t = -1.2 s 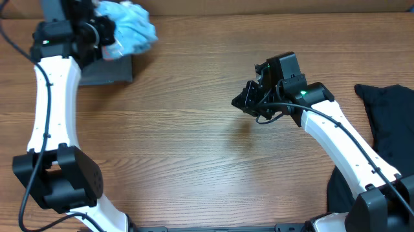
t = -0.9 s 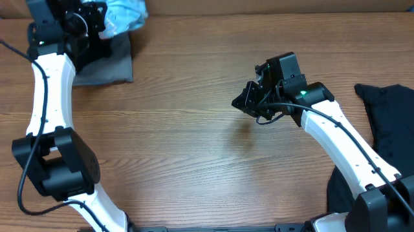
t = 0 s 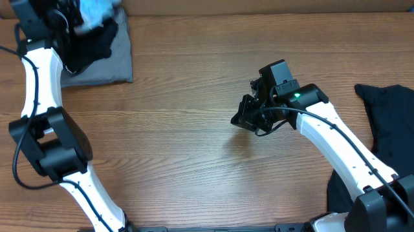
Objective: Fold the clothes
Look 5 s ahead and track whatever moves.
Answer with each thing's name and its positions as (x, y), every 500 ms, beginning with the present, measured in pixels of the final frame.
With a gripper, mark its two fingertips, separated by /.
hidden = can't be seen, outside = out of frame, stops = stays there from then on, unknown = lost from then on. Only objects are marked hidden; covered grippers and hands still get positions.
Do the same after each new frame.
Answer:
light blue printed T-shirt: (94, 12) (84, 27) (85, 27) (85, 30) (84, 32) (81, 32) stops
robot's left gripper: (74, 9)/(77, 8) (39, 49)/(66, 34) (37, 11)/(49, 10) (71, 34)/(76, 33) (41, 40)/(56, 33) (56, 37)/(103, 41) (88, 107)/(135, 113) (94, 100)/(138, 104) (101, 94)/(142, 97) (106, 92)/(145, 93) (107, 92)/(146, 93)
robot's right gripper: (232, 122)/(232, 123) (228, 119)/(228, 119) (228, 120)/(228, 120) (231, 127)/(231, 127) (236, 124)/(236, 124) (262, 81)/(286, 79) (288, 94)/(327, 90) (286, 94)/(325, 91) (298, 89)/(342, 85) (299, 125)/(336, 123) (287, 134)/(320, 130)

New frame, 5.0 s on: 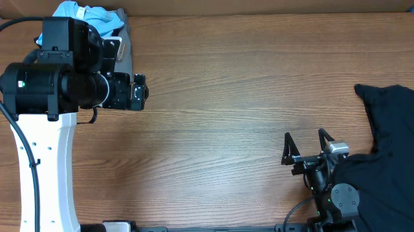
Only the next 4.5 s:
robot's left gripper: (107, 92)/(146, 93) (107, 92)/(146, 93) (107, 92)/(146, 93) (103, 65)/(147, 71) (102, 97)/(144, 102) (109, 133)/(147, 137) (114, 136)/(149, 138) stops

